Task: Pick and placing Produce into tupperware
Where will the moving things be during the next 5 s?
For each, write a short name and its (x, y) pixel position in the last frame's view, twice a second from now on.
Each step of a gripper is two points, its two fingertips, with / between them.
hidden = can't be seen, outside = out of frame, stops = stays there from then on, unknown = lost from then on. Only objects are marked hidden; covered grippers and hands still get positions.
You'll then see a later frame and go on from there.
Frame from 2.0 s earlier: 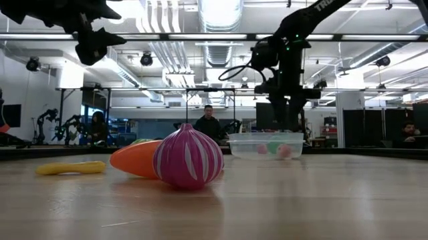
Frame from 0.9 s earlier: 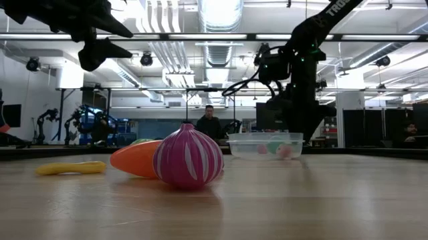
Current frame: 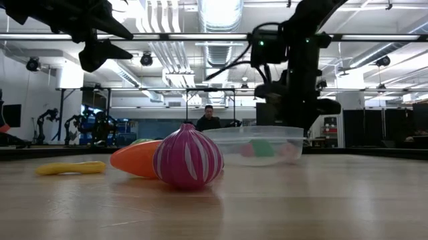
small pink fruit: (247, 151) (239, 152) stops
robot's left gripper: (132, 51)/(133, 35) (132, 50)/(131, 33) (131, 53)/(130, 37) (146, 59)/(146, 43) (117, 85)/(110, 73) (131, 73)/(120, 68) (135, 112)/(125, 106) (146, 120)/(141, 117) (150, 134)/(146, 132) (150, 151)/(145, 153) (152, 151)/(149, 153)
robot's right gripper: (291, 144)/(295, 144) (289, 142)/(296, 143) (277, 122)/(297, 127) (286, 100)/(302, 106) (302, 91)/(311, 97) (301, 82)/(309, 89) (303, 48)/(313, 58) (319, 53)/(328, 61) (322, 55)/(329, 61) stops

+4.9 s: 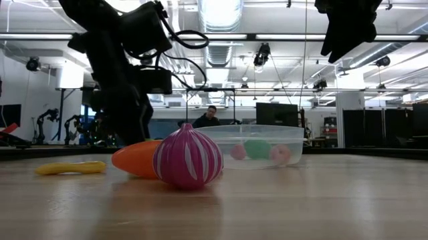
light green round fruit: (145, 153) (145, 153) (171, 115) (216, 105) (215, 147) (211, 150) stops
robot's left gripper: (152, 152)/(148, 154) (152, 152)/(149, 154) (177, 99)/(176, 93) (219, 106)/(219, 101) (217, 127)/(219, 123) (177, 112)/(171, 106) (172, 141)/(165, 139) (177, 145)/(173, 146) (177, 162)/(174, 163) (176, 161)/(175, 162) (185, 134)/(184, 134)
robot's right gripper: (323, 56)/(330, 62) (323, 56)/(330, 62) (323, 56)/(330, 62) (323, 56)/(330, 63) (328, 58)/(335, 64) (332, 60)/(338, 65) (333, 63)/(339, 67) (335, 69)/(342, 72) stops

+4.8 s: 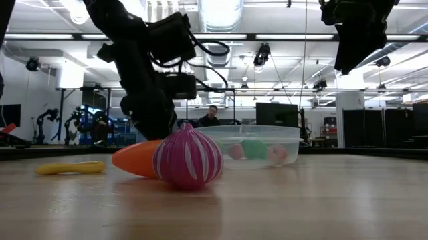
small reddish fruit: hidden hidden hidden (235, 131) (230, 152) stops
yellow baby corn: (71, 168) (71, 168) (71, 168) (71, 168) (71, 168) (71, 168) (71, 168) (68, 168) (68, 168) (67, 168) (55, 168)
robot's left gripper: (176, 157)/(175, 157) (190, 105)/(189, 104) (225, 109)/(225, 109) (236, 124)/(236, 125) (204, 112)/(206, 109) (135, 95)/(132, 85) (99, 126)/(96, 119) (84, 164)/(82, 164) (82, 172)/(79, 173) (77, 174)/(76, 175) (71, 171)/(69, 170)
robot's right gripper: (337, 70)/(343, 74) (337, 70)/(343, 74) (337, 70)/(344, 74) (338, 70)/(345, 74) (338, 71)/(345, 75) (332, 69)/(340, 74) (333, 71)/(340, 76) (331, 71)/(335, 74) stops

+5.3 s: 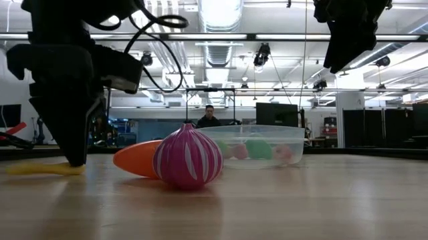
yellow baby corn: (45, 169) (41, 170) (36, 170) (36, 170) (36, 170) (63, 149) (129, 98) (199, 83) (237, 100) (244, 136) (241, 157)
robot's left gripper: (79, 164)/(79, 164) (71, 169)/(70, 169) (54, 178)/(50, 178) (30, 181)/(24, 181) (23, 182)/(22, 182) (40, 166)/(39, 165) (115, 92)/(115, 91) (201, 85)/(202, 85) (250, 113)/(251, 112) (244, 113)/(249, 108) (210, 74)/(207, 63)

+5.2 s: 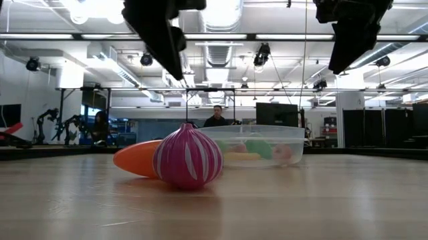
yellow baby corn: (241, 157) (241, 157) (241, 157) (241, 157) (241, 157) (241, 157) (241, 157) (241, 157) (243, 157) (251, 159) (251, 159)
orange toy carrot: (154, 159) (154, 159) (154, 159) (153, 159) (150, 160) (154, 150) (173, 121) (213, 95) (244, 121) (266, 150) (266, 150)
robot's left gripper: (181, 76)/(175, 65) (163, 99)/(154, 87) (163, 129)/(156, 126) (167, 137)/(162, 134) (161, 164)/(154, 168) (163, 167)/(159, 170) (166, 124)/(163, 122) (221, 101)/(226, 98) (242, 121)/(249, 117) (219, 122)/(227, 112) (190, 68)/(219, 41)

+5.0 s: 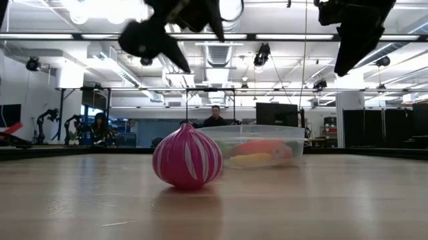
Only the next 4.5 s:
yellow baby corn: (251, 159) (251, 159) (251, 159) (251, 159) (251, 159) (251, 159) (251, 159) (251, 159) (253, 160) (261, 160)
purple striped onion: (188, 158) (188, 158) (203, 158) (199, 156) (199, 154) (200, 149) (221, 119) (241, 92) (237, 114) (247, 145)
robot's left gripper: (190, 68)/(219, 41) (157, 112)/(207, 86) (163, 153)/(221, 133) (172, 162)/(225, 147) (173, 170)/(221, 159) (177, 170)/(215, 161) (215, 117)/(249, 102) (230, 108)/(251, 99) (223, 115)/(247, 105) (231, 100)/(261, 84)
robot's right gripper: (336, 74)/(340, 76) (358, 68)/(357, 69) (366, 57)/(365, 61) (364, 58)/(363, 62) stops

